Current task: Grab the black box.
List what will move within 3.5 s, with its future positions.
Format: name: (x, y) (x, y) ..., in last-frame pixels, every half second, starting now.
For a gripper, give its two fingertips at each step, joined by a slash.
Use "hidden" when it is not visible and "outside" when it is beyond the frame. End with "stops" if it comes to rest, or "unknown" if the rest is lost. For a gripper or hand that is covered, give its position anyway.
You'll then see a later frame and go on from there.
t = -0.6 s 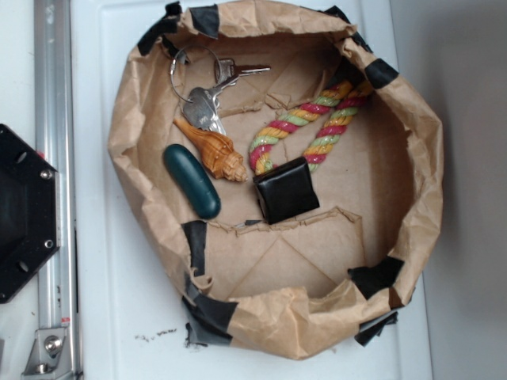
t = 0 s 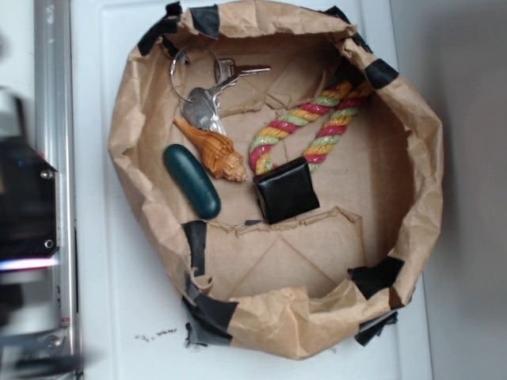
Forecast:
black box: (286, 190) (286, 190) (286, 190) hidden hidden hidden (307, 150) (321, 186)
robot gripper: outside outside (277, 198)/(268, 116) (285, 221)/(281, 141) (298, 234)/(298, 157) (296, 214)/(291, 154) (312, 184)/(303, 119) (329, 223)/(318, 150)

